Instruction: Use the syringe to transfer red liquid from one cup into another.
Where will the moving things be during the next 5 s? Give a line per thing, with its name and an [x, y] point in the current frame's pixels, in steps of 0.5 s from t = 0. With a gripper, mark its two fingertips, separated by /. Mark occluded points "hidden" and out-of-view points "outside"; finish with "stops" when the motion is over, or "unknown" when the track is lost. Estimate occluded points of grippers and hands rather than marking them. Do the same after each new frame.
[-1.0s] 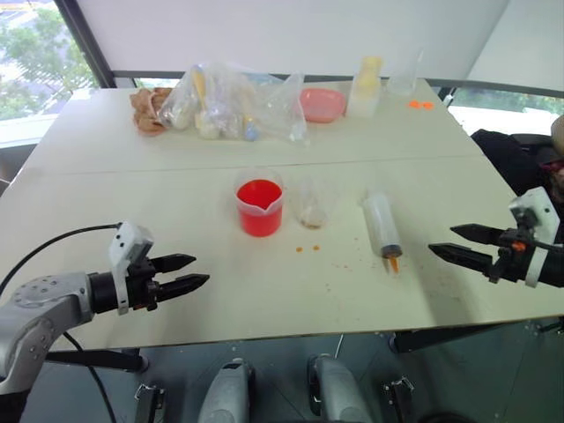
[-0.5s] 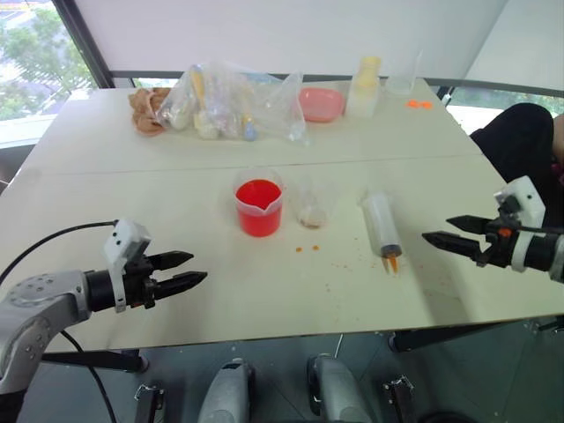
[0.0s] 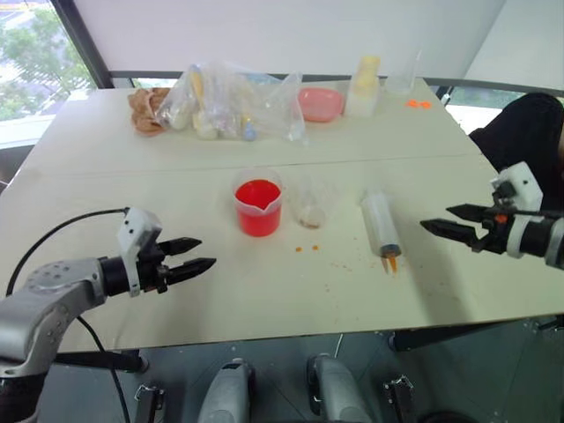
large clear syringe with orange tip: [382, 226] [382, 226] [392, 228] [365, 183] [273, 63] [247, 129] [248, 142] [249, 155] [249, 154] [247, 148] [246, 136]
left gripper: [202, 241]/[217, 260] [221, 212]/[226, 241] [230, 215]/[237, 246] [211, 208]/[223, 233] [183, 188]/[200, 208] [184, 124]/[205, 149] [208, 112]/[223, 134] [232, 100]/[240, 119] [245, 91]/[247, 102] [239, 74]/[243, 87] [219, 91]/[228, 108]
right gripper: [420, 222]/[445, 208] [374, 207]/[383, 201] [370, 216]/[383, 203] [343, 167]/[362, 154] [249, 25]/[283, 21] [225, 119]/[259, 107] [229, 134]/[260, 123] [233, 148]/[261, 139] [234, 148]/[261, 140] [231, 145]/[259, 138] [229, 136]/[259, 129]

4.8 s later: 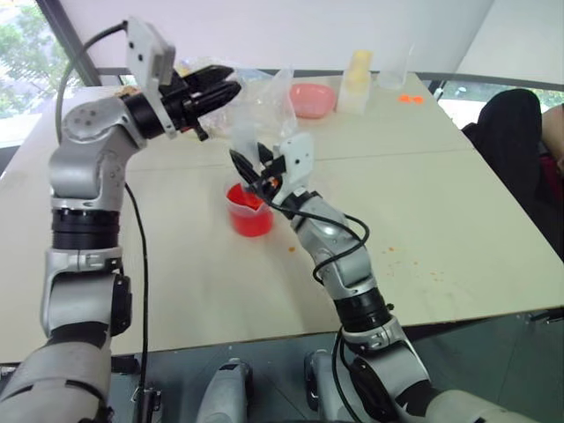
large clear syringe with orange tip: [245, 148] [247, 117] [289, 84] [320, 112] [318, 126] [319, 131] [311, 138] [318, 134] [329, 128] [376, 108] [390, 161]
left gripper: [234, 70]/[241, 85] [195, 124]/[209, 141] [177, 149]/[196, 167] [234, 73]/[255, 96] [289, 42]/[311, 71] [318, 53]/[322, 68] [316, 65]/[316, 76] [314, 78]/[321, 95] [315, 91]/[330, 116] [275, 120]/[291, 154] [252, 186]/[264, 223]
right gripper: [229, 149]/[257, 142] [228, 116]/[261, 110] [270, 89]/[305, 85] [302, 107]/[335, 105] [302, 123]/[332, 119] [302, 130]/[331, 125] [295, 133]/[324, 128] [303, 128]/[332, 122] [314, 120]/[344, 114] [363, 88]/[393, 84] [374, 143]/[394, 140]

